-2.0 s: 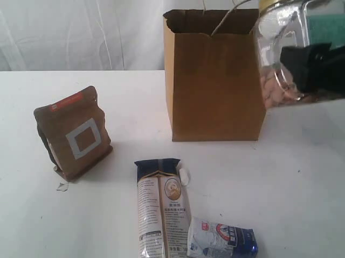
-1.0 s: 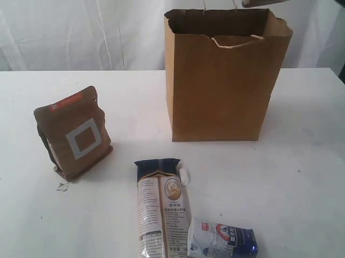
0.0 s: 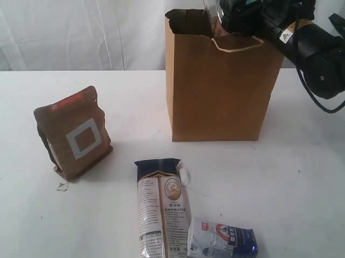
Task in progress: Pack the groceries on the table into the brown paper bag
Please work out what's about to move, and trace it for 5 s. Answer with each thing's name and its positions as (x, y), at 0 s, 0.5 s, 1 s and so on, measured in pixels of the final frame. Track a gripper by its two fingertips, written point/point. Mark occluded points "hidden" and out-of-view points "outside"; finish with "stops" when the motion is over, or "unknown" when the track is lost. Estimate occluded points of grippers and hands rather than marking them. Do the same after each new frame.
clear jar with yellow lid: (237, 15) (235, 22) (232, 30) hidden hidden hidden hidden hidden hidden hidden hidden
brown pouch with white square: (74, 133) (74, 133) (74, 133) (74, 133) (74, 133) (74, 133) (74, 133) (74, 133) (74, 133) (75, 132) (75, 125)
robot's left gripper: outside outside outside outside outside outside (9, 118)/(12, 117) (17, 107)/(30, 112) (26, 85)/(80, 112) (79, 102)/(115, 123) (94, 114)/(112, 129)
robot's right gripper: outside (226, 1)/outside outside outside (244, 22)/outside (293, 23)/outside (311, 138)/outside (242, 181)/(277, 154) (226, 194)/(260, 167) (232, 202)/(262, 170) (231, 199)/(261, 168)

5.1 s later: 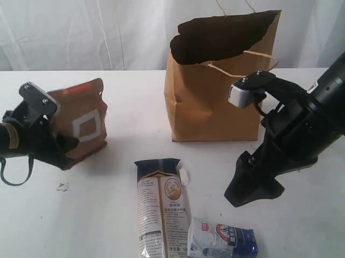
brown pouch with white square: (75, 123) (69, 39) (86, 15) (115, 8) (140, 9) (170, 13) (201, 21) (204, 18) (210, 16) (216, 16) (231, 22)
robot's left gripper: (91, 103)/(110, 116) outside outside outside outside outside outside outside outside outside outside
robot's right gripper: (231, 199)/(261, 168) (233, 200)/(266, 171) (235, 197)/(277, 176) (255, 169)/(256, 169) (255, 167)/(255, 167) (252, 160)/(252, 160) (251, 156)/(251, 156) (252, 162)/(252, 162) (255, 174)/(255, 174) (255, 174)/(255, 174) (253, 168)/(253, 168)

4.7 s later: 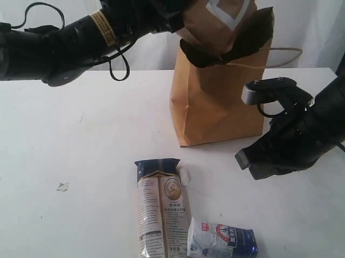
brown pouch with white square: (217, 18) (241, 24) (223, 21) (213, 21) (214, 21) (221, 36) (230, 45) stops
robot's left gripper: outside outside outside outside outside outside/(254, 13) outside/(254, 17) outside (130, 2)/(130, 2) (28, 29)/(30, 29) outside
robot's right gripper: (255, 174)/(255, 174) (253, 168)/(253, 168) (253, 168)/(253, 168) (253, 168)/(253, 168) (249, 168)/(249, 168) (249, 168)/(249, 168) (248, 167)/(248, 167) (248, 167)/(248, 167) (250, 161)/(250, 161) (267, 171)/(267, 171) (218, 175)/(222, 170)

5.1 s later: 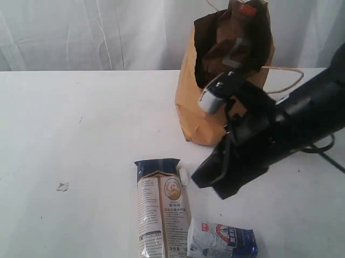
blue and white milk carton: (222, 240) (222, 240) (223, 240) (232, 212) (236, 198) (236, 199) (260, 171) (302, 124) (324, 46) (281, 4) (229, 29)
robot's right gripper: (196, 181)/(201, 174) (197, 217)/(197, 217) (179, 246)/(179, 246) (238, 242)/(238, 242) (227, 221)/(241, 195) (216, 219)/(235, 179) (228, 224)/(239, 204) (269, 183)/(287, 165) (331, 7)/outside outside (218, 15)/(229, 14)

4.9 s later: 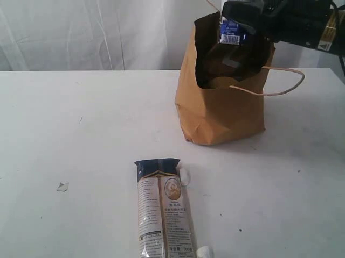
blue and white milk carton: (233, 24) (213, 49) (211, 53) stops
long spaghetti packet: (164, 216) (164, 216) (164, 216) (164, 216) (164, 216) (164, 216) (164, 216) (164, 216) (164, 216) (164, 216) (157, 218)
robot's right gripper: (226, 7)/(237, 7) (202, 24)/(222, 18) (203, 19)/(224, 14) outside outside (315, 193)/(315, 193) (180, 195)/(180, 195) (129, 217)/(168, 200) (118, 208)/(170, 190) (136, 241)/(176, 200) outside/(175, 215)

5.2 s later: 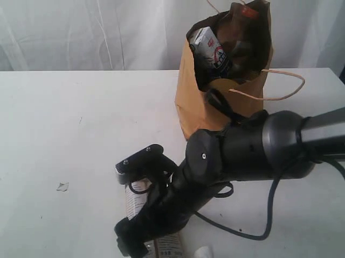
long spaghetti packet: (153, 219) (153, 220) (153, 220) (153, 220) (153, 220) (153, 220) (155, 210) (157, 200) (144, 176) (158, 103) (204, 35)
robot's right gripper: (122, 256)/(167, 220) (116, 227)/(160, 186) (124, 239)/(171, 197) (121, 228)/(180, 222) (121, 220)/(177, 208) (123, 228)/(176, 212) (149, 223)/(169, 214) (144, 183)/(160, 178) (133, 152)/(145, 154) (157, 78)/(166, 86) outside/(224, 7)

